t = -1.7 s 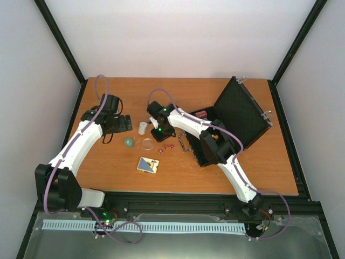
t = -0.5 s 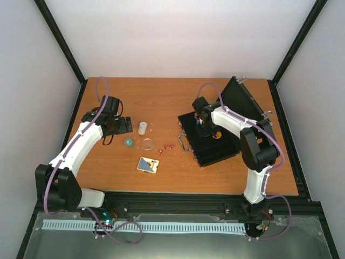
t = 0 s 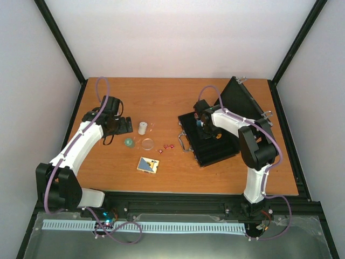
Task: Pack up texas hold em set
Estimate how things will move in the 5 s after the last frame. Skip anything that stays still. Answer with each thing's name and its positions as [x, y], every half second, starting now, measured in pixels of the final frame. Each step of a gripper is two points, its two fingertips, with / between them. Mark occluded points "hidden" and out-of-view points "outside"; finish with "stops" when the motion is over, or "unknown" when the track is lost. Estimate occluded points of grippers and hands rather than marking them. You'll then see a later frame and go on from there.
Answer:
robot's right gripper: [207, 137]/[210, 136] [206, 135]/[210, 134] [203, 133]/[210, 131] [174, 129]/[182, 125] [165, 145]/[172, 141] [162, 148]/[168, 144] [165, 147]/[167, 146] [173, 131]/[176, 129] [203, 135]/[205, 134] [207, 139]/[210, 138] [209, 140]/[211, 139]

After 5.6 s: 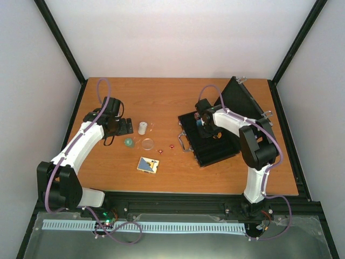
robot's right gripper: [208, 136]/[210, 135] [208, 137]/[213, 135] [206, 137]/[212, 135] [203, 135]/[209, 134] [201, 138]/[209, 136] [200, 141]/[208, 139] [201, 138]/[210, 136] [200, 135]/[208, 133] [188, 130]/[199, 126] [165, 148]/[173, 142] [167, 149]/[175, 144]

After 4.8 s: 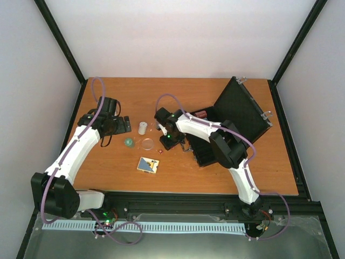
red die: [172, 146] hidden hidden hidden hidden hidden hidden hidden hidden [209, 138] [209, 138]
robot's right gripper: [166, 148]/[174, 143] [171, 147]/[173, 146] [175, 138]/[177, 137] [206, 135]/[208, 134] [207, 139]/[209, 138] [205, 138]/[211, 137] [202, 134]/[209, 132] [202, 138]/[209, 137] [205, 142]/[212, 140] [203, 139]/[210, 138] [186, 128]/[196, 125]

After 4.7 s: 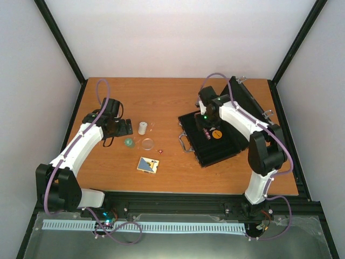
red die: [161, 151] [161, 151] [161, 151] hidden hidden hidden hidden hidden hidden [210, 140] [210, 140]
robot's right gripper: [198, 127]/[207, 125] [167, 136]/[176, 131] [157, 149]/[165, 144] [158, 153]/[164, 149] [163, 149]/[164, 148] [196, 133]/[199, 132] [208, 138]/[210, 138] [210, 139]/[212, 138] [207, 141]/[215, 138] [201, 133]/[211, 131] [178, 136]/[190, 130]

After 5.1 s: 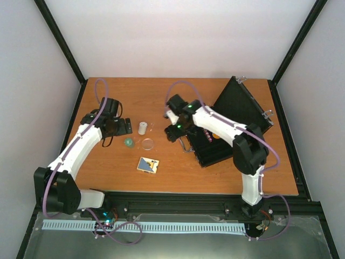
boxed deck of cards: [148, 165] [148, 165] [148, 165] [148, 165] [151, 164] [168, 155] [185, 146] [202, 137] [202, 140] stops
robot's left gripper: [109, 132]/[129, 128] [102, 121]/[124, 116] [98, 120]/[120, 114] [99, 121]/[121, 116] [100, 123]/[122, 117] [103, 126]/[124, 121] [104, 127]/[125, 122] [105, 129]/[125, 124] stops
robot's right gripper: [169, 139]/[182, 132] [151, 159]/[163, 144] [147, 173]/[155, 156] [148, 172]/[154, 158] [151, 170]/[155, 159] [182, 121]/[193, 114] [195, 131]/[207, 127] [196, 138]/[207, 135] [195, 141]/[206, 138] [195, 143]/[209, 139] [191, 138]/[208, 134]

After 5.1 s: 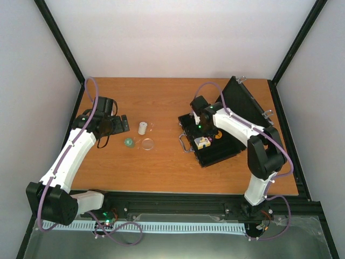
robot's right gripper: [190, 138]/[207, 134] [188, 147]/[205, 145] [185, 146]/[202, 145] [185, 147]/[202, 146] [183, 142]/[201, 140] [163, 138]/[181, 132] [147, 146]/[162, 136] [142, 148]/[157, 137] [140, 149]/[154, 138] [140, 152]/[149, 142] [146, 150]/[155, 142]

